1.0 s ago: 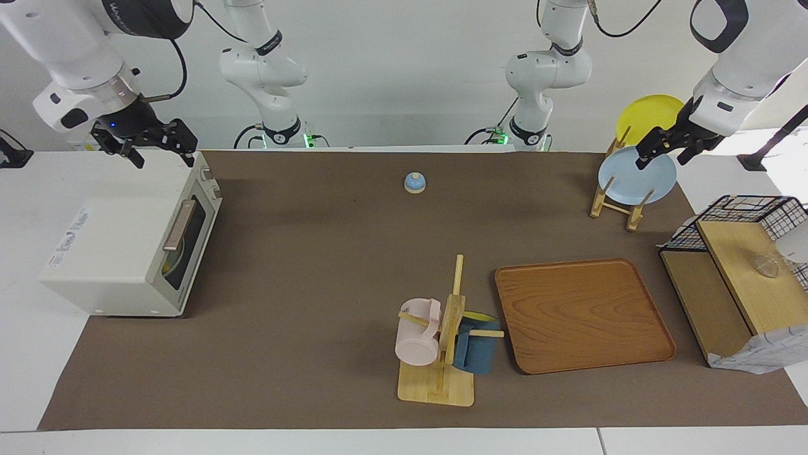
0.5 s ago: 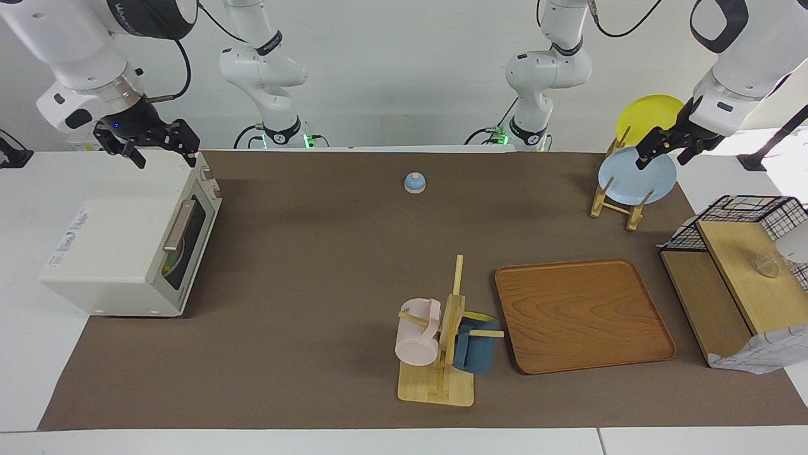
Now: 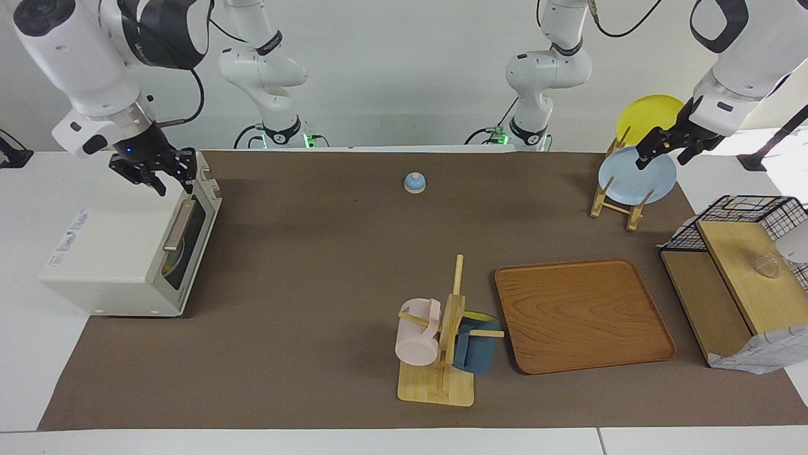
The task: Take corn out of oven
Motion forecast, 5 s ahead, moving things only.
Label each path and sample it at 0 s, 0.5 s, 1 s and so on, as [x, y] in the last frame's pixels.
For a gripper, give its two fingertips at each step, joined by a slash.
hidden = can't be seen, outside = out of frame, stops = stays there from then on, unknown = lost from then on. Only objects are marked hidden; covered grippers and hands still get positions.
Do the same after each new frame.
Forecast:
oven door with glass window: [188, 238] [190, 239] [199, 249] [223, 260] stops
pale green plate: [167, 258] [167, 258] [167, 258] [185, 259] [189, 259] [189, 259] [194, 258] [222, 249] [369, 218] [417, 240] [423, 248]
yellow corn cob: [162, 258] [162, 258] [162, 258] [184, 256] [189, 255] [189, 255] [193, 254] [220, 246] [366, 216] [414, 238] [428, 243]
robot's left gripper: [643, 165]/[682, 160] [643, 165]/[682, 160] [643, 165]/[682, 160] [643, 165]/[682, 160] [643, 165]/[682, 160] [643, 165]/[682, 160] [642, 165]/[682, 159] [645, 165]/[684, 159] [649, 165]/[688, 158] [651, 168]/[688, 161] [613, 194]/[644, 181]
robot's right gripper: [163, 187]/[189, 184] [181, 212]/[182, 212] [203, 225]/[203, 225] [277, 262]/[282, 262] [223, 243]/[251, 244] [220, 244]/[244, 244] [223, 245]/[232, 245] [251, 237]/[252, 237] [399, 205]/[400, 205] [451, 230]/[453, 231] [442, 227]/[459, 228]

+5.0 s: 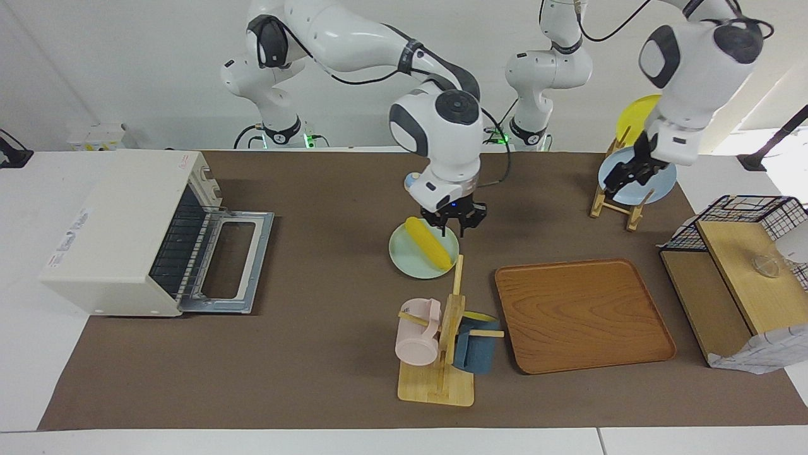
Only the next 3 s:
oven door with glass window: [229, 262] [229, 262] [229, 262] [224, 260] [211, 255] [188, 238] [188, 238]
yellow corn cob: [428, 243] [428, 243] [433, 247] [476, 262] [577, 291] [572, 310] [562, 305]
robot's left gripper: [611, 195]/[642, 181] [460, 233]/[481, 214] [416, 252]/[437, 234] [456, 259]/[470, 250] [571, 289]/[588, 285] [561, 293]/[591, 288] [611, 225]/[647, 214]
robot's right gripper: [440, 227]/[457, 228] [319, 247]/[319, 247] [273, 252]/[274, 252] [265, 258]/[265, 258] [235, 238]/[236, 238] [167, 206]/[189, 205] [157, 161]/[205, 155]

